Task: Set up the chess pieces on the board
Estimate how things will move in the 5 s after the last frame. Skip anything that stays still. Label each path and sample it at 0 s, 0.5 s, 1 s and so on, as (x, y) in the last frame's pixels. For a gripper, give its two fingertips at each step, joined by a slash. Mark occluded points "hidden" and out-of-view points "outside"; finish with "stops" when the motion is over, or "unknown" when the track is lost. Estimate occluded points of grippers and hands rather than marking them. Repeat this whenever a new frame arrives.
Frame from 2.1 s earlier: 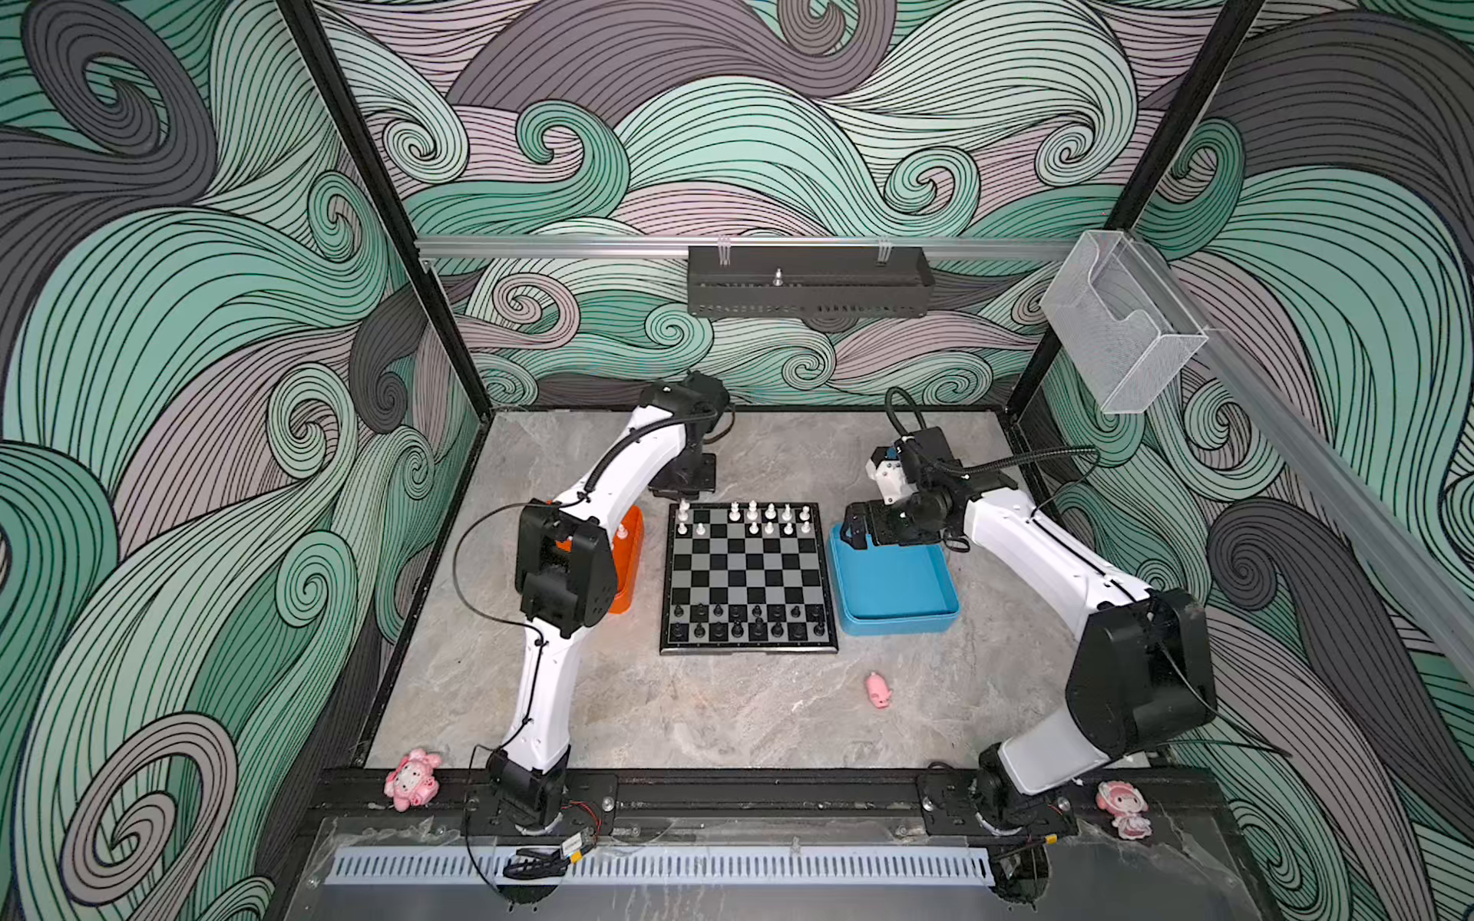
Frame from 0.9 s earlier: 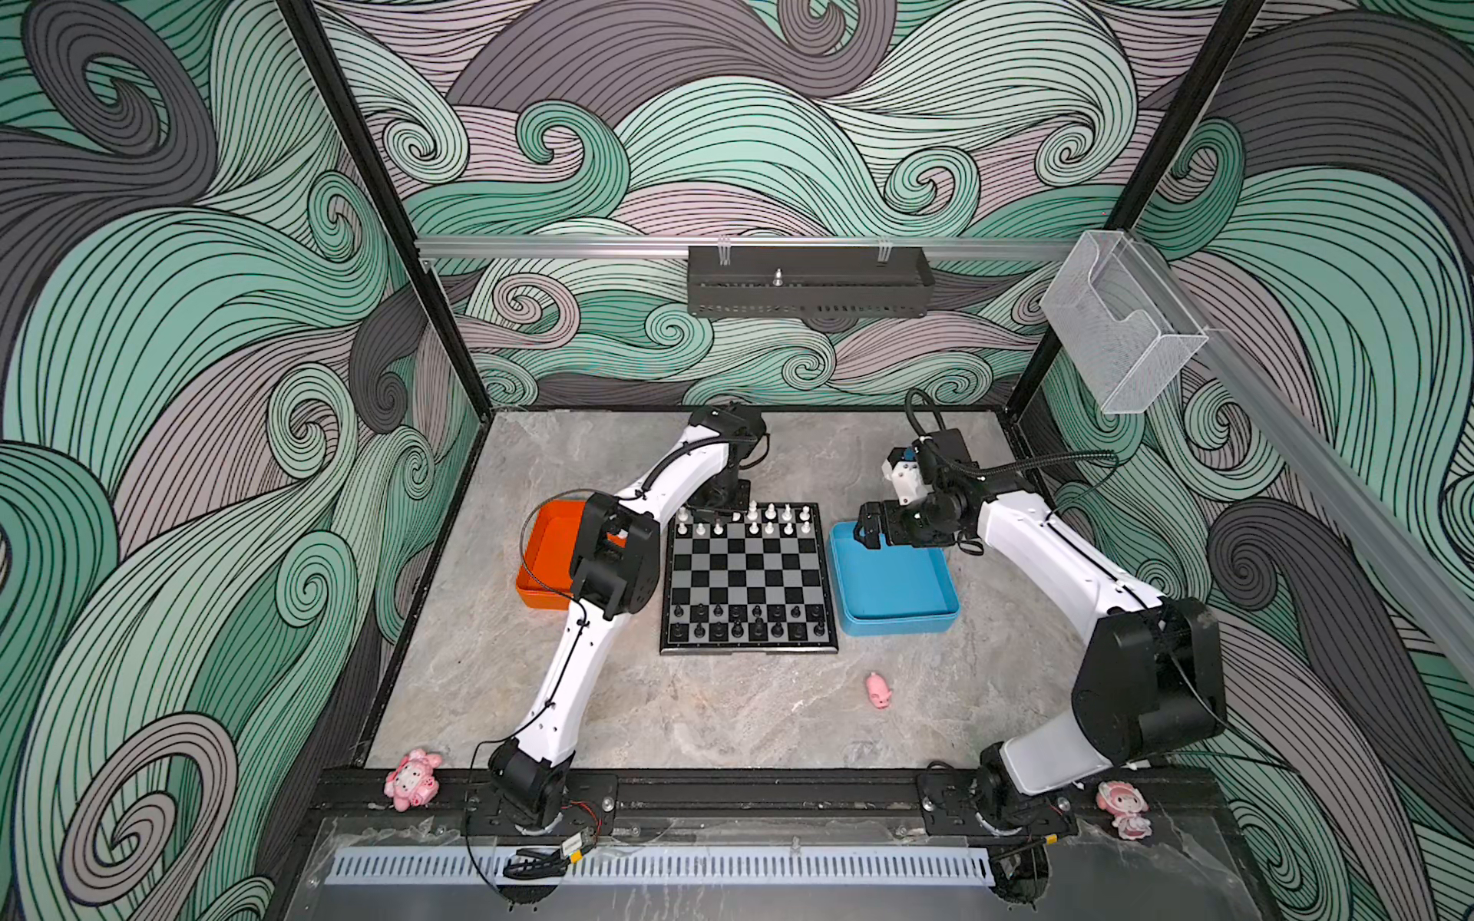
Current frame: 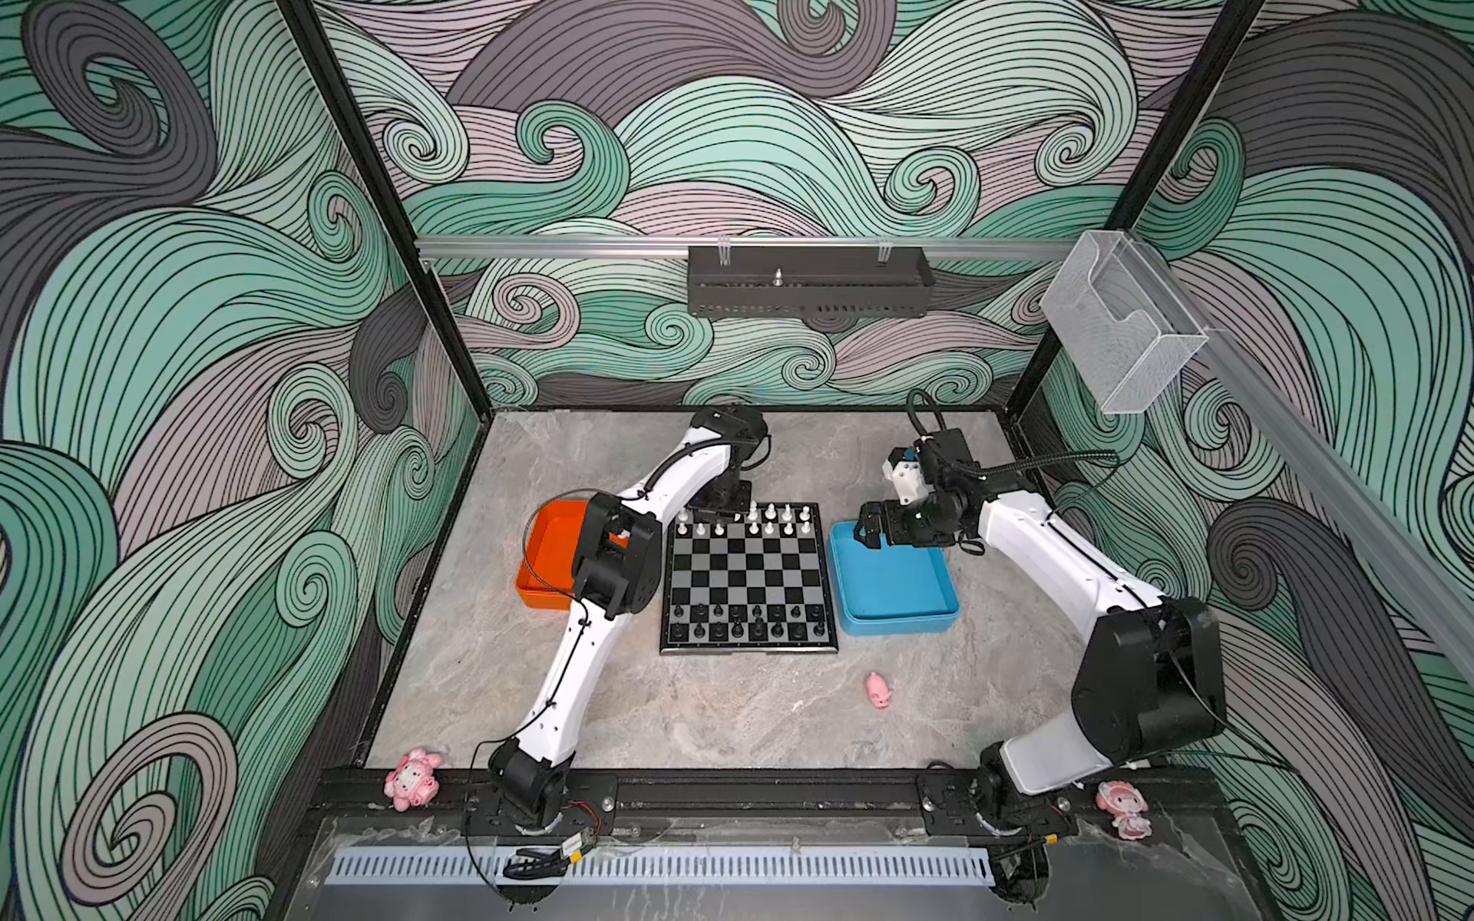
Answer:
white pawn: hidden hidden hidden (608, 546) (608, 546) (608, 546) (608, 546) (608, 546) (607, 538) (606, 527) (707, 504)
robot's left gripper: (716, 523)/(722, 524) (710, 522)/(726, 523) (699, 469)/(726, 470) (579, 518)/(628, 507) (583, 542)/(618, 531) (597, 542)/(616, 535) (600, 546)/(615, 541) (603, 544)/(613, 541) (605, 543)/(611, 542) (605, 524)/(610, 523) (703, 499)/(709, 499)
robot's right gripper: (856, 535)/(908, 534) (857, 534)/(908, 534) (856, 534)/(908, 533) (807, 533)/(857, 524) (796, 538)/(846, 528) (804, 536)/(854, 527) (809, 535)/(859, 528) (811, 535)/(861, 528) (812, 535)/(862, 527) (823, 527)/(873, 522) (858, 531)/(910, 530)

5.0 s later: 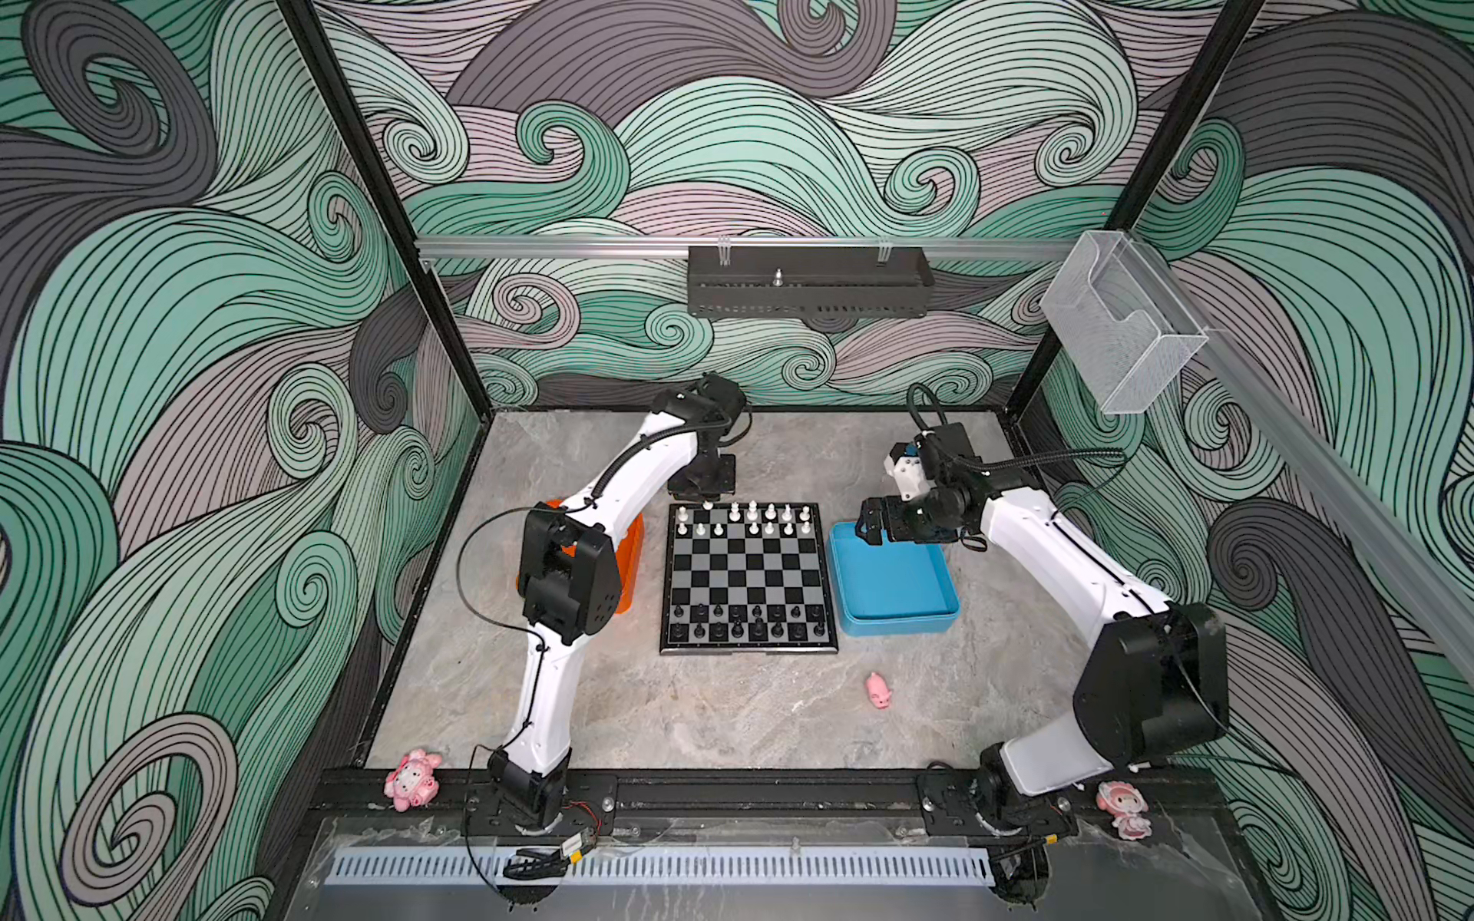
white pawn: (707, 504) (737, 516) (745, 520) stops
robot's left gripper: (703, 499)/(709, 499) (734, 517)/(739, 518) (735, 523)/(741, 523) (735, 523)/(740, 523) (734, 525)/(739, 525) (733, 524)/(738, 524) (733, 523)/(738, 524) (734, 522)/(740, 523) (734, 526)/(740, 526) (730, 527)/(744, 528) (730, 510)/(746, 510)

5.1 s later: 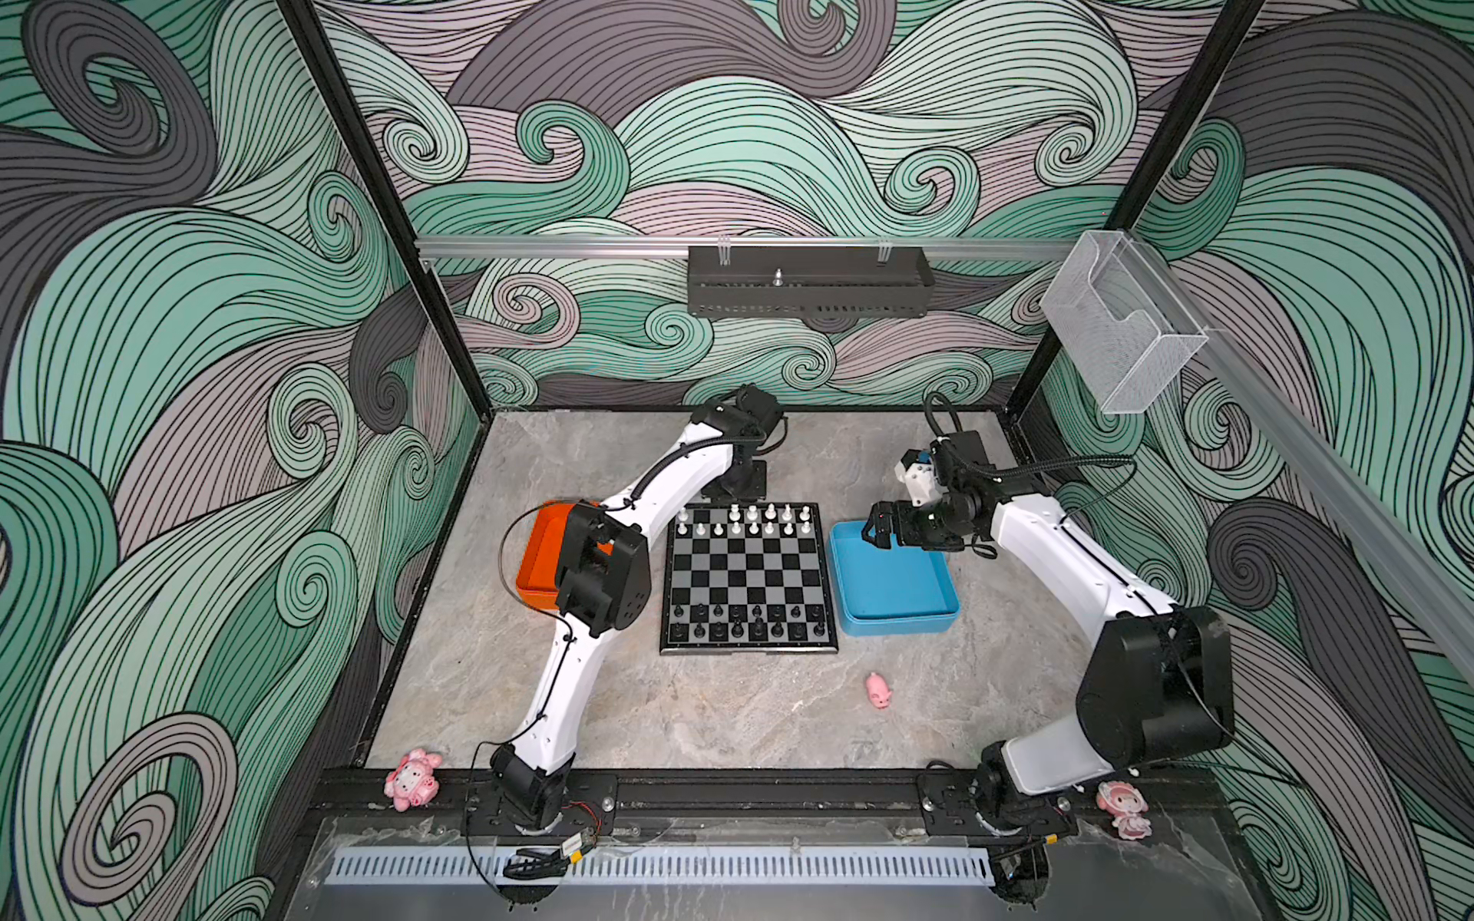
robot's left gripper: (728, 501)/(745, 501) (640, 495)/(690, 493) (564, 516)/(611, 503) (575, 519)/(610, 510) (570, 517)/(601, 515) (577, 516)/(601, 517) (580, 524)/(598, 526) stops

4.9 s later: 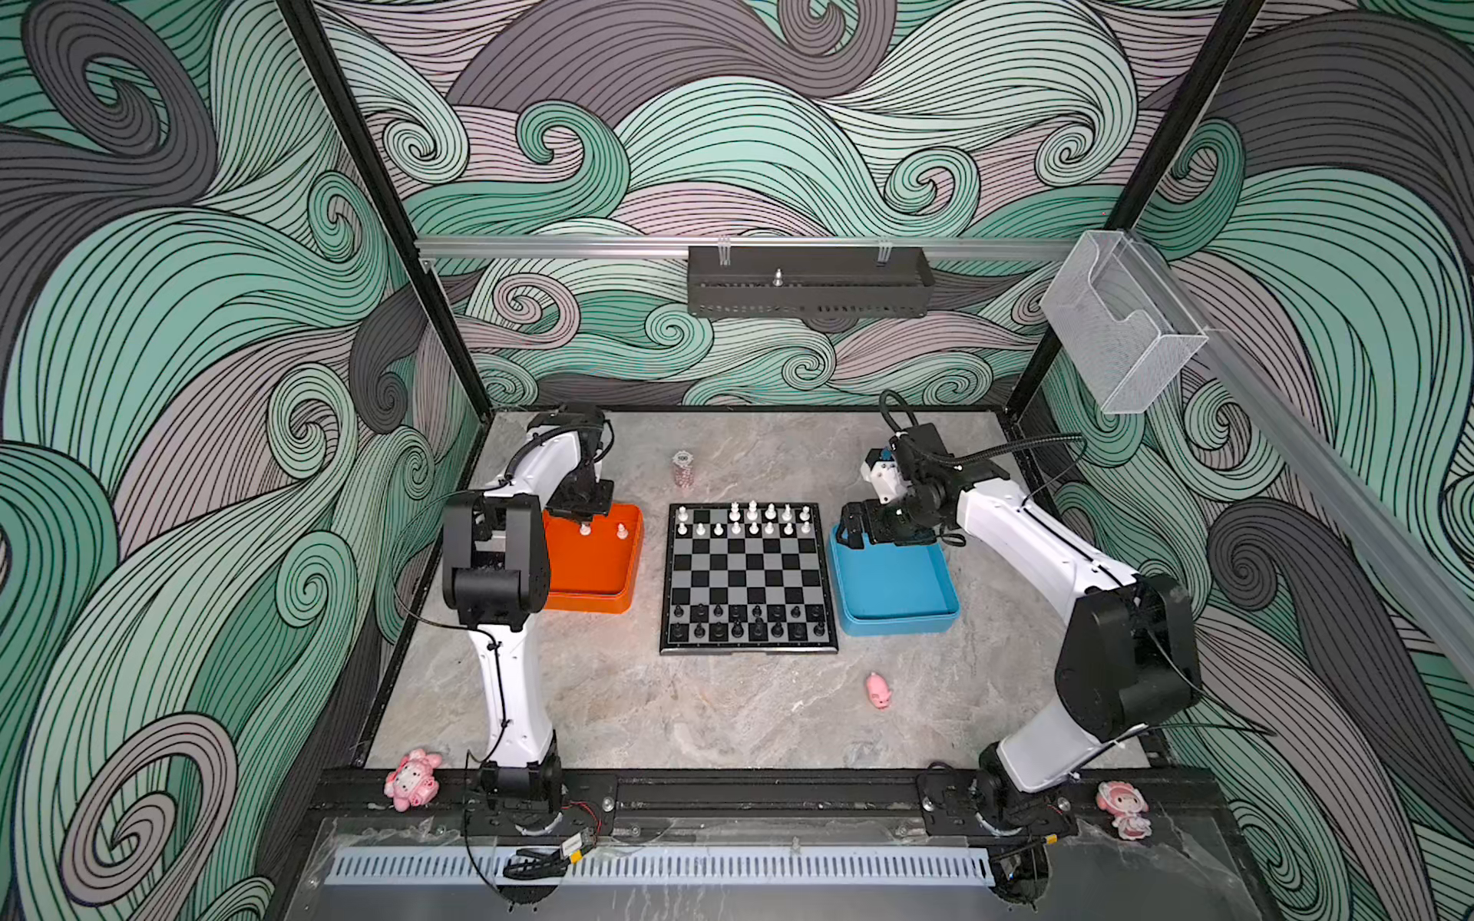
white knight: (585, 527) (629, 509) (682, 502) (690, 505) (698, 507) stops
robot's left gripper: (585, 523)/(587, 523) (628, 503)/(630, 503) (683, 495)/(685, 495) (701, 497)/(703, 498) stops

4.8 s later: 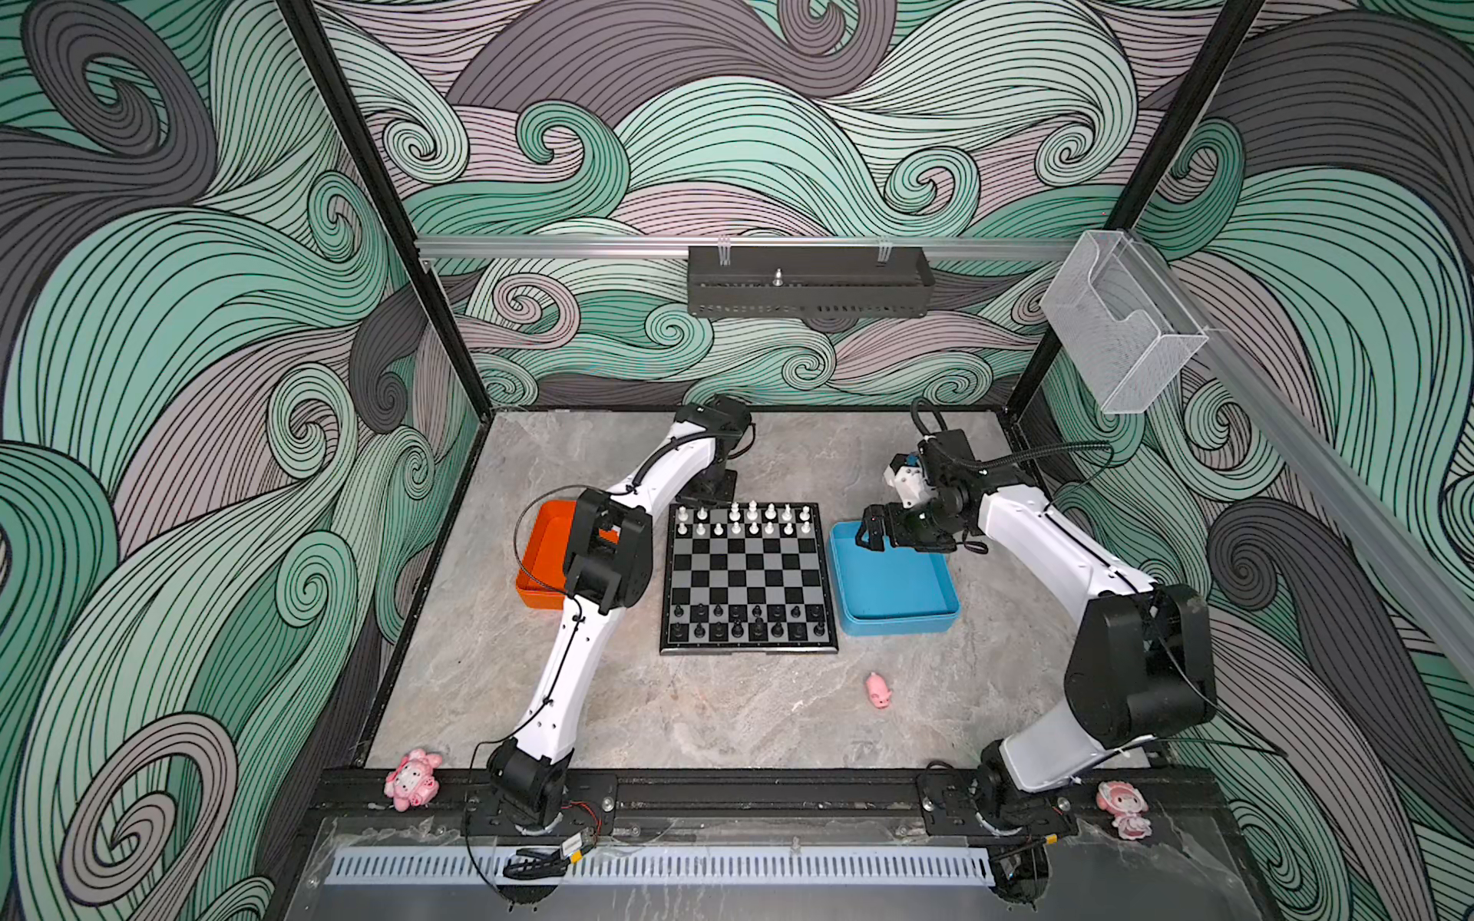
robot's left gripper: (702, 508)/(704, 508) (698, 507)/(708, 508) (695, 506)/(710, 509) (689, 495)/(713, 499) (646, 470)/(697, 473) (571, 506)/(629, 496) (558, 524)/(609, 512) (579, 532)/(619, 521) (594, 524)/(627, 514) (602, 527)/(627, 520) (609, 528)/(626, 524)

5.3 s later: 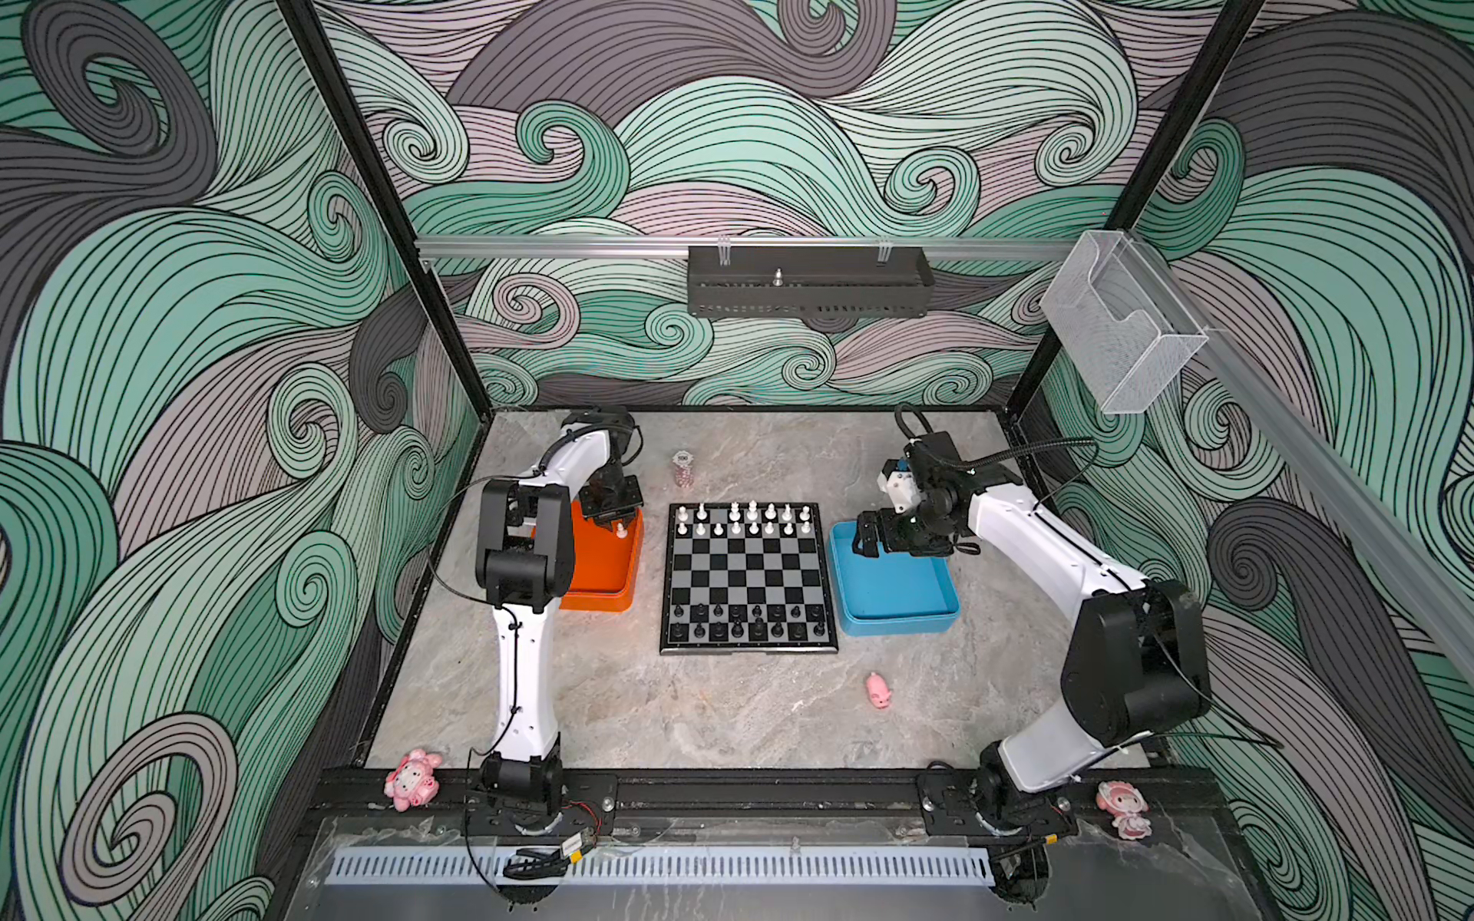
white bishop: (622, 532) (622, 532) (622, 532) (622, 532) (614, 520) (643, 506) (697, 498) (712, 504) stops
robot's left gripper: (613, 530)/(626, 527) (617, 531)/(627, 528) (617, 528)/(626, 526) (618, 528)/(624, 527) (612, 524)/(618, 523) (631, 506)/(636, 505) (697, 495)/(703, 495) (715, 501)/(720, 501) stops

